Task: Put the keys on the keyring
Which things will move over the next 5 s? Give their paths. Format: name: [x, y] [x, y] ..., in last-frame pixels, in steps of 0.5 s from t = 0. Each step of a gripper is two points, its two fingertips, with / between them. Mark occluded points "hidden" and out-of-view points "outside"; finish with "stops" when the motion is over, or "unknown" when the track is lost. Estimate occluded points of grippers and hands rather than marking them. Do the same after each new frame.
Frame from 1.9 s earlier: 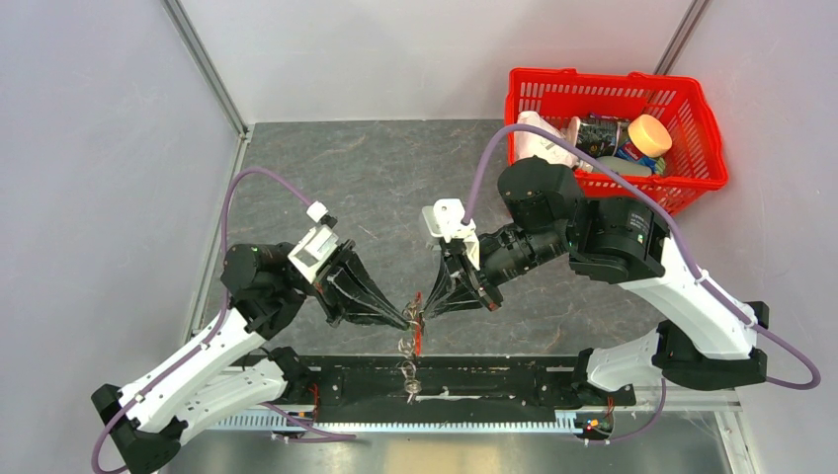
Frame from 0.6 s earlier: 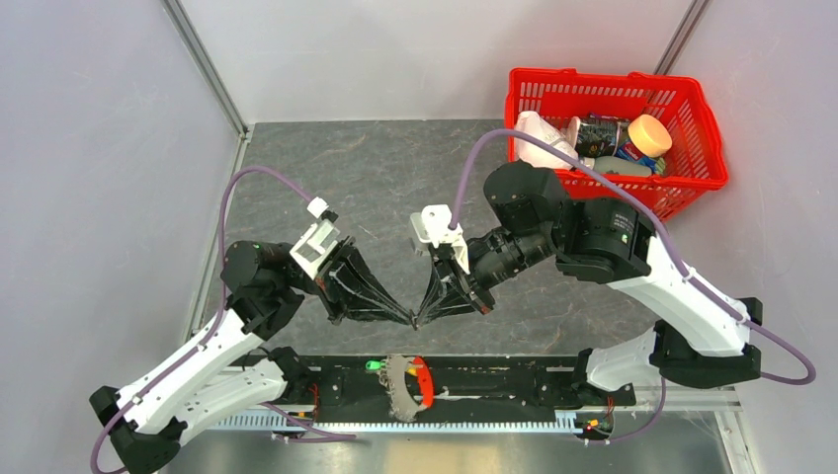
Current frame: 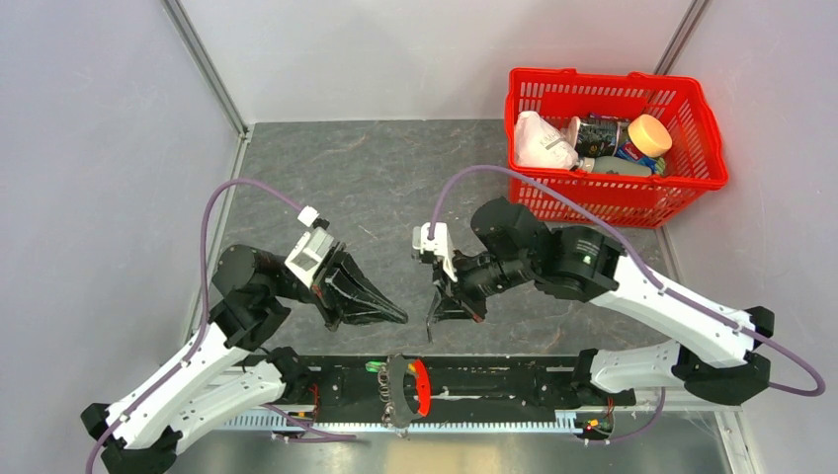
key with black tag: [428, 330] [446, 319] [465, 308] hidden hidden [470, 305] stops
robot's left gripper: [407, 317]/[407, 317] [403, 304]/[403, 304] [399, 282]/[399, 282] [392, 276]/[392, 276] [386, 271]/[386, 271] [378, 262]/[378, 262] [367, 259]/[367, 259] stops
robot's right gripper: [429, 317]/[429, 317] [457, 300]/[457, 300] [477, 309]/[479, 308] [444, 304]/[459, 294] [423, 376]/[431, 356] [404, 415]/[406, 388] [399, 437]/[393, 409] [388, 428]/[384, 411] [390, 428]/[386, 413] [388, 421]/[387, 417] [386, 414]/[386, 414]

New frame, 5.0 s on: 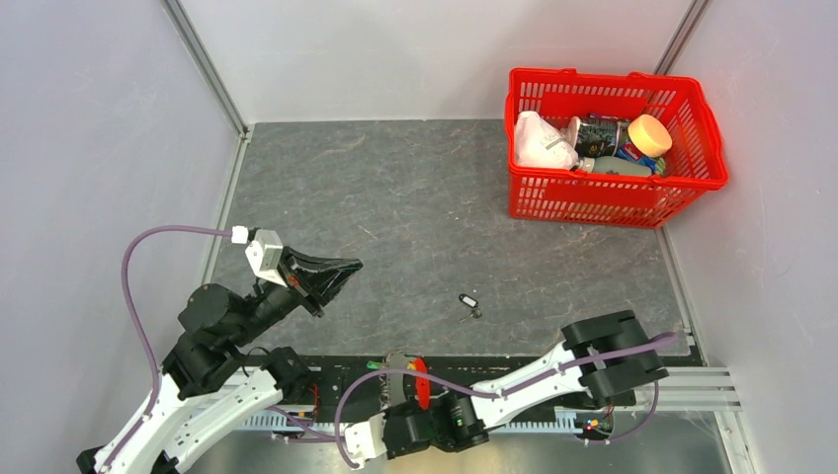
metal keyring holder with red handle: [405, 385] [398, 368] [406, 342] [418, 334] [422, 340] [413, 344] [399, 354] [391, 360] [383, 358] [374, 355] [374, 351]
robot's left gripper: [362, 260]/[362, 260] [363, 260]/[363, 260] [368, 270]/[368, 270] [384, 300]/[384, 300] [391, 294]/[391, 294] [378, 316]/[378, 316] [378, 316]/[370, 336] [377, 311]/[369, 333] [377, 312]/[369, 332] [375, 314]/[369, 333] [372, 323]/[371, 324]
robot's right gripper: [386, 414]/[386, 414] [386, 372]/[386, 372] [412, 328]/[412, 328] [424, 315]/[424, 315] [433, 333]/[433, 333] [419, 331]/[419, 331] [405, 334]/[405, 334] [393, 340]/[393, 340] [377, 333]/[377, 333] [371, 330]/[371, 330] [367, 325]/[367, 325]

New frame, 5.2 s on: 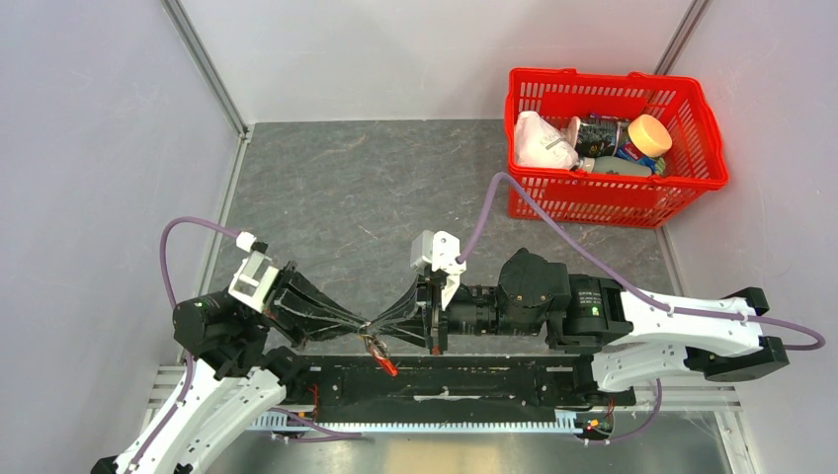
metal keyring holder with red handle: [377, 350] [381, 352] [386, 347] [410, 287] [407, 320] [406, 328] [399, 356] [393, 361] [392, 362] stops
robot's left gripper: [371, 324]/[371, 324] [370, 325]/[370, 325] [376, 319]/[376, 319] [405, 255]/[405, 255] [408, 286]/[408, 286] [399, 312]/[399, 312] [394, 321]/[394, 321] [391, 325]/[391, 325] stops
robot's right gripper: [367, 324]/[367, 324] [371, 326]/[373, 314] [395, 317]/[400, 294] [415, 294]/[425, 275] [438, 283]/[450, 266] [422, 319]/[427, 301] [407, 322]/[412, 304] [387, 317]/[391, 301] [383, 328]/[386, 315] [385, 330]/[386, 324] [387, 329]/[387, 329]

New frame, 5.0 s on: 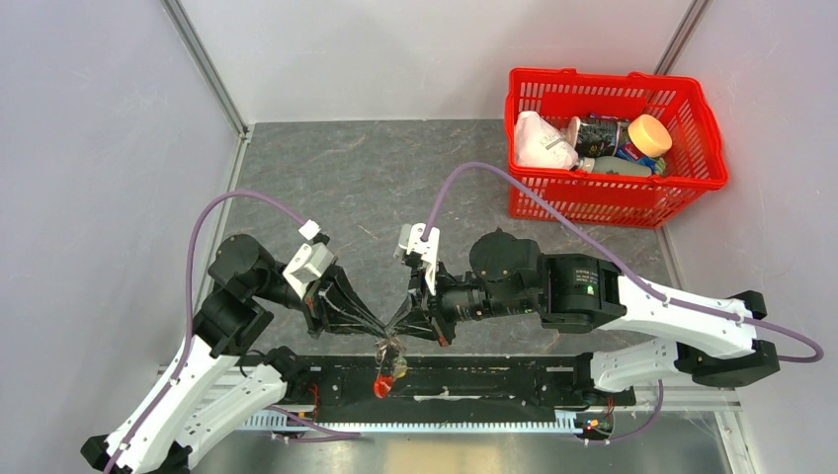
metal keyring holder with red handle: [388, 365] [388, 356] [385, 348] [394, 339] [389, 325] [400, 312] [416, 301] [423, 287] [442, 291] [423, 295] [380, 278]
robot's left gripper: [388, 331]/[388, 331] [387, 326]/[387, 326] [376, 305]/[373, 322] [371, 277]/[369, 291] [367, 251]/[366, 263] [357, 249]/[354, 261] [358, 238]/[355, 250] [357, 230]/[355, 243] [368, 220]/[366, 232] [361, 226]/[358, 240] [360, 245]/[356, 259]
robot's right gripper: [387, 329]/[387, 329] [386, 324]/[386, 324] [381, 315]/[381, 315] [397, 296]/[397, 296] [387, 290]/[387, 290] [405, 271]/[405, 271] [426, 255]/[426, 255] [433, 253]/[433, 253] [445, 247]/[445, 247] [428, 252]/[428, 252] [394, 242]/[394, 242]

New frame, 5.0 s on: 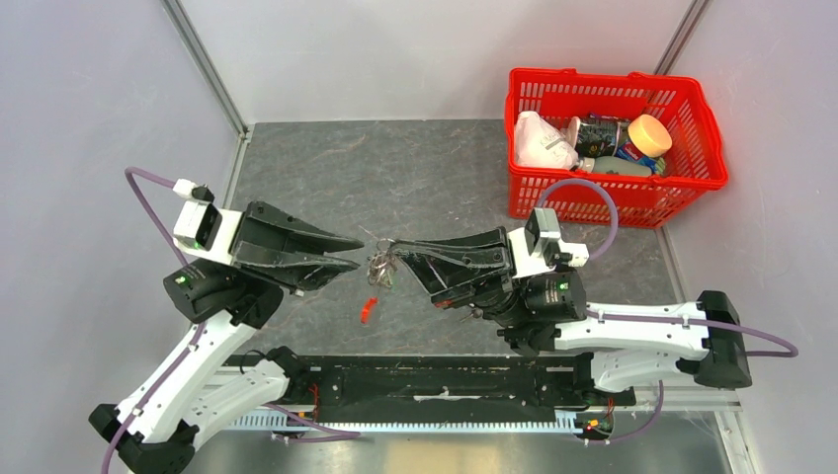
metal keyring holder with red handle: [378, 278] [394, 286] [384, 292] [377, 289] [369, 285] [370, 289] [377, 286] [396, 292] stops
robot's left gripper: [360, 244]/[356, 258] [354, 251]/[351, 266] [361, 243]/[358, 256] [361, 242]/[358, 255] [365, 239]/[362, 250] [366, 243]/[366, 243] [365, 249]/[365, 249] [382, 261]/[382, 261] [394, 268]/[394, 268] [392, 258]/[392, 258] [391, 260]/[391, 260]
robot's right gripper: [394, 243]/[394, 243] [388, 244]/[388, 244] [381, 251]/[381, 251] [373, 251]/[373, 251] [372, 250]/[372, 250] [373, 247]/[373, 247] [373, 248]/[373, 248] [441, 278]/[443, 246] [434, 283]/[443, 259] [450, 288]/[466, 267] [461, 274]/[480, 257]

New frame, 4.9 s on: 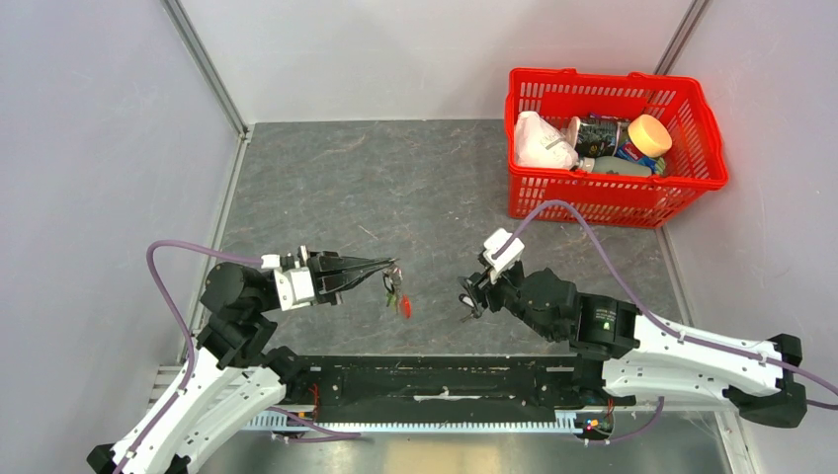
metal keyring holder with red handle: [397, 288] [399, 283] [394, 296] [395, 294] [395, 292] [396, 289] [398, 288] [398, 292] [399, 302] [399, 312] [398, 317]
key with black tag: [470, 305] [470, 305] [470, 305] [470, 305] [470, 305] [468, 305] [466, 304] [470, 298] [460, 299] [446, 296] [436, 289]
robot's left gripper: [391, 260]/[391, 260] [391, 260]/[391, 260] [387, 270]/[387, 270] [390, 263]/[390, 263] [391, 261]/[391, 261] [391, 260]/[391, 260] [390, 260]/[390, 260] [390, 261]/[390, 261] [393, 276]/[393, 276] [392, 285]/[392, 285] [392, 289]/[392, 289]
robot's right gripper: [460, 276]/[478, 259] [459, 290]/[476, 274] [471, 309]/[490, 301] [481, 311]/[495, 311] [478, 307]/[490, 309] [475, 306]/[481, 307] [478, 307]/[478, 307] [476, 292]/[476, 292] [470, 286]/[470, 286] [449, 290]/[449, 290] [431, 279]/[431, 279]

